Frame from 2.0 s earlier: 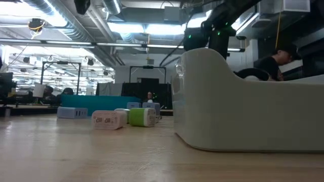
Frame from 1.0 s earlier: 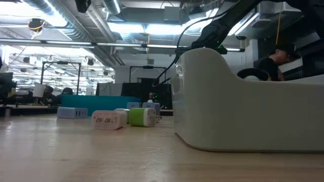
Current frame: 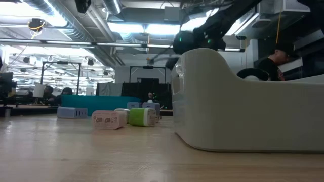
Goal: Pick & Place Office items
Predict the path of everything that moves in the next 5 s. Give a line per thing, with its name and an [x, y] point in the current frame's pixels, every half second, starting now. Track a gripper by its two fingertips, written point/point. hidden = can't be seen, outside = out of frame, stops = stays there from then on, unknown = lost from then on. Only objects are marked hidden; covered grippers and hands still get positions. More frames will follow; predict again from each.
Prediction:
red charger: hidden hidden hidden hidden hidden hidden hidden hidden hidden [166, 55] [159, 29]
robot's left gripper: outside outside outside [107, 4]/outside [102, 15]/outside [102, 17]/[101, 1] [104, 14]/outside [108, 7]/outside [105, 14]/outside [100, 26]/[104, 10] [130, 25]/[137, 0]
robot's right gripper: [178, 102]/[187, 107] [202, 29]/[212, 43] [274, 9]/[288, 29] [283, 33]/[316, 53] [209, 56]/[229, 72] [200, 102]/[213, 108] [190, 111]/[205, 116] [194, 127]/[208, 126] [190, 122]/[200, 124] [163, 54]/[171, 65] [155, 26]/[162, 39]

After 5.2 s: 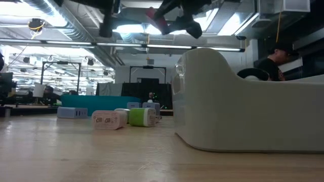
red charger: [157, 19] [156, 27] [156, 35] [156, 38] [154, 36] [151, 39] [148, 43] [136, 51] [111, 65] [92, 80] [91, 95]
robot's left gripper: [142, 23]/outside [152, 31]/[158, 8] [151, 34]/[157, 13] [146, 42]/[154, 22] [151, 44]/[158, 27] [152, 42]/[157, 31] [149, 45]/[153, 38] [138, 47]/[143, 40] [98, 65]/[105, 62] [87, 79]/[93, 78] [89, 93]/[95, 93]
robot's right gripper: [154, 21]/[161, 33] [155, 23]/[162, 35] [154, 33]/[162, 45] [153, 40]/[162, 51] [150, 36]/[159, 48] [151, 37]/[159, 48] [147, 32]/[162, 52] [156, 42]/[172, 59] [157, 42]/[173, 59] [156, 41]/[172, 59] [154, 40]/[170, 58]

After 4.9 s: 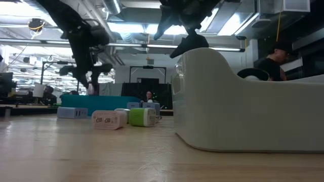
light blue multi-port charger: [72, 113] [72, 113] [72, 113] [72, 113] [72, 113] [72, 113] [72, 113] [79, 108] [93, 83] hidden hidden
robot's left gripper: [89, 89]/[95, 89] [89, 97]/[96, 97] [89, 94]/[99, 95] [103, 63]/[106, 52] [40, 69]/[25, 62] [78, 87]/[57, 84] [85, 111]/[66, 109] [81, 117]/[71, 119] [113, 73]/[115, 70] [107, 86]/[108, 86] [124, 94]/[127, 94]
robot's right gripper: [154, 40]/[170, 58] [154, 40]/[171, 58] [154, 40]/[171, 58] [154, 40]/[171, 58] [153, 36]/[171, 56] [153, 33]/[170, 54] [155, 30]/[173, 52] [160, 25]/[178, 47] stops

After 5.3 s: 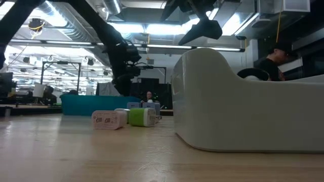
light blue charger: [134, 109] [134, 109] [134, 109] [134, 109] [134, 109] [134, 109] [132, 108] [142, 84] [117, 81] hidden hidden
robot's left gripper: [125, 99]/[128, 99] [125, 99]/[128, 100] [124, 86]/[126, 81] [100, 62]/[100, 50] [125, 85]/[138, 77] [127, 108]/[142, 102] [129, 114]/[140, 110] [142, 92]/[149, 88] [110, 80]/[116, 79] [111, 91]/[116, 91] [111, 95]/[116, 95]
robot's right gripper: [161, 23]/[179, 45] [160, 23]/[179, 46] [161, 23]/[179, 46] [168, 10]/[187, 33] outside/[201, 9] outside outside outside outside stops

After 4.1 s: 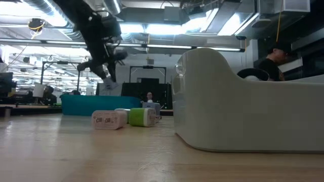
light blue charger: [151, 111] [151, 111] [151, 111] [151, 111] [151, 111] [151, 111] [151, 111] [150, 111] [147, 102] [137, 88] [115, 82]
robot's left gripper: [108, 83]/[114, 82] [112, 92]/[117, 91] [111, 95]/[118, 94] [121, 87]/[128, 84] [110, 64]/[115, 53] [131, 83]/[147, 73] [139, 107]/[154, 100] [147, 112]/[162, 108] [146, 109]/[154, 109] [134, 81]/[140, 80] [114, 81]/[120, 80]

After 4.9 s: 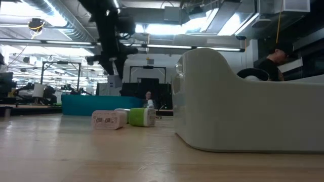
purple charger: hidden hidden hidden hidden hidden hidden hidden [166, 118] [158, 118] stops
robot's left gripper: [115, 79]/[120, 79] [114, 92]/[119, 91] [114, 94]/[121, 93] [118, 82]/[125, 80] [112, 60]/[118, 56] [111, 44]/[117, 39] [101, 37]/[107, 31] [83, 28]/[89, 22] [74, 54]/[77, 47] [90, 94]/[99, 88] [119, 102]/[133, 99]
robot's right gripper: outside outside outside outside/[255, 15] [253, 59]/[272, 66] [245, 93]/[261, 100] [211, 106]/[224, 113] [145, 86]/[158, 97] [181, 58]/[191, 63] [208, 17]/[220, 28] [222, 7]/[233, 20]

